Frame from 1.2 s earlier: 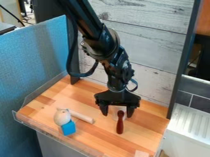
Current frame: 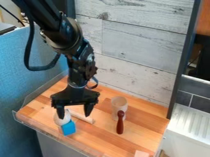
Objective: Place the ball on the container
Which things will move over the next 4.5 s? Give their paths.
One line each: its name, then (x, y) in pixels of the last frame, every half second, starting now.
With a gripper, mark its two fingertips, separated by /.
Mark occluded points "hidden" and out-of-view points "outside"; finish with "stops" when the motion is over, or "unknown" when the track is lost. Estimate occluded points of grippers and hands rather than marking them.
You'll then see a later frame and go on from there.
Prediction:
wooden ball: (62, 117) (62, 118) (62, 118) (62, 118) (64, 115) (79, 105) (99, 93) (112, 92) (120, 98) (119, 101)
black robot gripper: (61, 119)/(87, 116) (55, 123)/(78, 117) (50, 125)/(73, 117) (52, 124)/(72, 117) (55, 122)/(74, 115) (70, 112)/(89, 106) (90, 99)/(109, 95) (104, 97)/(122, 94) (112, 103)/(129, 100) (111, 102)/(130, 99)

